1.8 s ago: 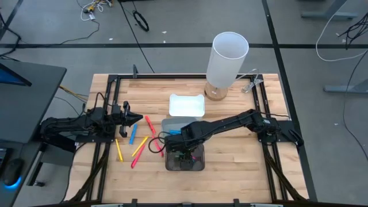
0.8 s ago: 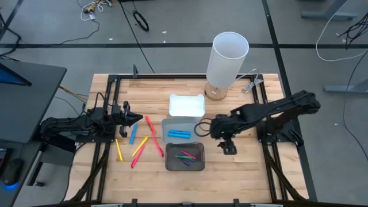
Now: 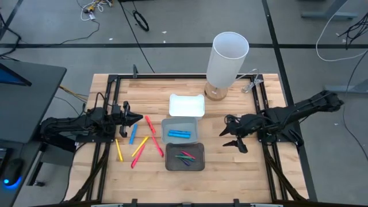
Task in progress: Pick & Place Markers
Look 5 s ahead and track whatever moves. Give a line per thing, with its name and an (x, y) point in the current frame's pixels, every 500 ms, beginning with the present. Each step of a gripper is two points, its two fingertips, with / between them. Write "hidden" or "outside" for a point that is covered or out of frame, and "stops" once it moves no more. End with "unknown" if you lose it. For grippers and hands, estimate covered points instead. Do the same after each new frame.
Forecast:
robot's left gripper: (143, 116)/(143, 117) (143, 116)/(143, 117) (143, 116)/(143, 117) (143, 116)/(143, 117) (143, 116)/(143, 117) (143, 116)/(143, 117) (143, 116)/(143, 117) (143, 116)/(143, 117) (143, 116)/(143, 117) (138, 109)/(138, 110) (130, 101)/(130, 103)
robot's right gripper: (223, 146)/(220, 136) (223, 137)/(221, 129) (223, 124)/(223, 116) (225, 111)/(228, 104) (233, 96)/(239, 90) (237, 92)/(243, 87) stops

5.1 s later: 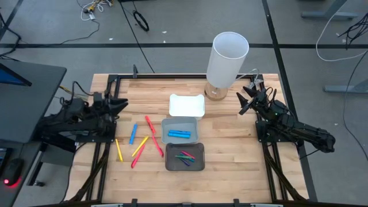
robot's left gripper: (128, 99)/(128, 103) (124, 96)/(124, 103) (125, 89)/(126, 97) (129, 90)/(131, 95) (132, 97)/(136, 100) (130, 109)/(136, 110) (126, 115)/(133, 116) (124, 116)/(132, 117) (126, 115)/(134, 117) (124, 120)/(134, 122) (124, 123)/(133, 125)

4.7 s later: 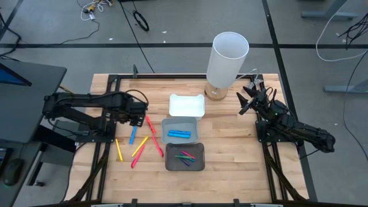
robot's left gripper: (123, 120)/(132, 123) (126, 124)/(135, 126) (127, 127)/(135, 129) (131, 127)/(139, 130) (132, 130)/(140, 132) (132, 130)/(139, 132) (134, 130)/(138, 132) (135, 131)/(138, 132) (136, 130)/(139, 130) (135, 127)/(137, 128) (132, 130)/(133, 132)

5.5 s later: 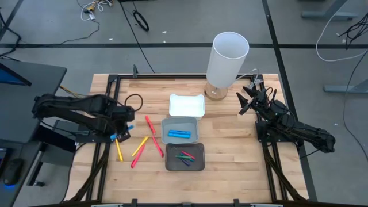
blue marker: (122, 132) (129, 129) (136, 125) (143, 122) (158, 121) (169, 121) (174, 122) (176, 124) (178, 125) stops
robot's left gripper: (127, 129)/(128, 131) (126, 129)/(127, 131) (133, 125)/(133, 127) (149, 120)/(149, 122) (164, 119)/(165, 121) (176, 119)/(177, 122) (181, 120)/(181, 122) (184, 122)/(185, 125) (183, 125)/(183, 127) stops

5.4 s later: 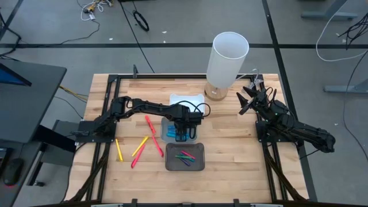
robot's left gripper: (182, 125)/(182, 131) (185, 126)/(185, 133) (184, 125)/(185, 133) (184, 124)/(185, 131) (181, 122)/(185, 129) (178, 123)/(180, 130) (169, 122)/(170, 130) (161, 119)/(159, 127) (151, 117)/(146, 123) (148, 117)/(142, 123) (149, 117)/(141, 124)

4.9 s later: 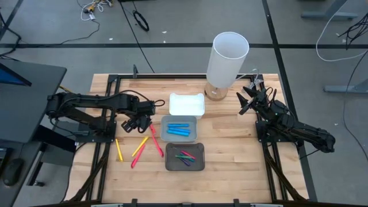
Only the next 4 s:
robot's left gripper: (149, 117)/(141, 124) (150, 118)/(142, 125) (152, 122)/(144, 129) (155, 124)/(148, 130) (154, 126)/(147, 132) (156, 127)/(148, 133) (155, 129)/(148, 134) (153, 131)/(149, 133) (152, 131)/(150, 133)

